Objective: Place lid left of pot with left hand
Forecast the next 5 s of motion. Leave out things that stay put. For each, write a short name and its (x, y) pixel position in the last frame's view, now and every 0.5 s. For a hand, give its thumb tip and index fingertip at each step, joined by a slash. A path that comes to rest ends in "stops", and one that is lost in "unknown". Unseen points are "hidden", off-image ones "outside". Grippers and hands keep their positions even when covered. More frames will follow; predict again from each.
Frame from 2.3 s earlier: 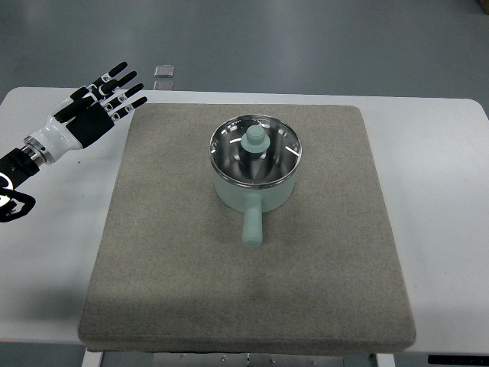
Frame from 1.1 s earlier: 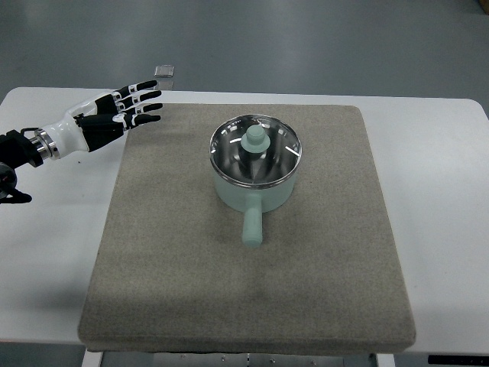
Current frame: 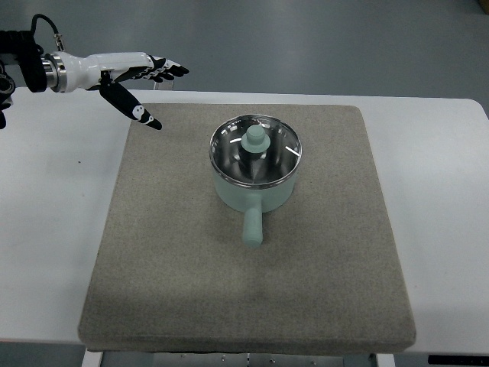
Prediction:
black and white five-fingered robot hand: (160, 128)/(188, 72) (173, 115)/(213, 62) (211, 134)/(266, 87) (227, 141)/(282, 100) (238, 149)/(294, 114) (242, 147)/(287, 124) (245, 147)/(281, 131) (243, 146)/(277, 132) (241, 146)/(274, 132) (241, 144)/(270, 133) (245, 141)/(266, 134)

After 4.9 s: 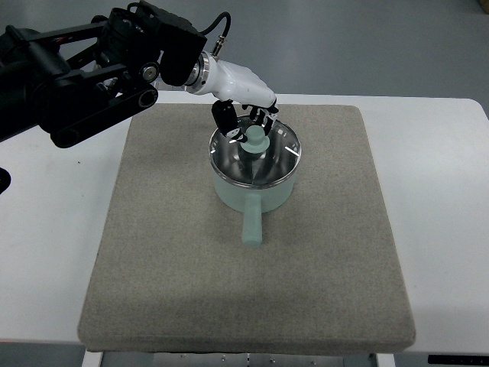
glass lid with mint green knob: (256, 151) (255, 151) (254, 151) (223, 143) (185, 132) (147, 122) (142, 154) (151, 166) (158, 168) stops
black and white five-fingered robot hand: (245, 141)/(266, 134) (246, 141)/(266, 135) (245, 142)/(265, 136) (213, 134)/(232, 127) (175, 124)/(193, 115) (137, 115)/(154, 104) (133, 148)/(150, 137) (140, 161)/(162, 144) (144, 166)/(180, 131) (152, 144)/(176, 95) (157, 100)/(158, 55)

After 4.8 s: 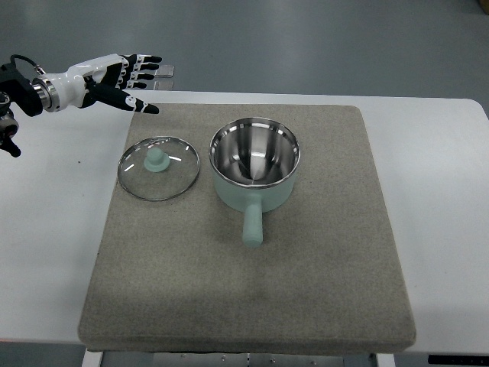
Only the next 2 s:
black and white five-fingered robot hand: (157, 111)/(161, 60) (157, 85)/(154, 49) (148, 65)/(139, 41) (147, 57)/(145, 44) (154, 60)/(153, 48)

